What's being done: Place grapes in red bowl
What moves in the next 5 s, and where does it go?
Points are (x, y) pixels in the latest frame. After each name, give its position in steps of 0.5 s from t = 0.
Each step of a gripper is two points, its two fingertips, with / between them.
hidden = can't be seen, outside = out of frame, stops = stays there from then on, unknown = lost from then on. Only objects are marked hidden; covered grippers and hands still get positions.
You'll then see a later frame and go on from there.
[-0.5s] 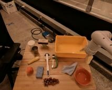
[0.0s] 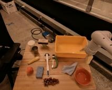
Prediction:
robot's right gripper: (86, 64)/(80, 52) (86, 64)/(80, 52) (86, 64)/(80, 52) (86, 64)/(80, 52) (84, 65)/(76, 53) (75, 67)/(66, 56) (75, 68)/(65, 58) (67, 76)/(56, 66) (65, 79)/(54, 69) (63, 80)/(52, 71) (57, 86)/(46, 76)

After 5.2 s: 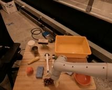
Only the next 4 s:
bunch of dark red grapes: (51, 82) (51, 82) (51, 82) (53, 81) (64, 75) (75, 69) (79, 71) (81, 74) (83, 77)
robot's right gripper: (56, 87)/(45, 77) (55, 87)/(45, 78) (52, 84)/(48, 80) (51, 82)/(51, 81) (60, 75)/(60, 75) (72, 67)/(72, 66) (81, 68)/(81, 67) (82, 77)/(78, 69) (84, 81)/(78, 67)

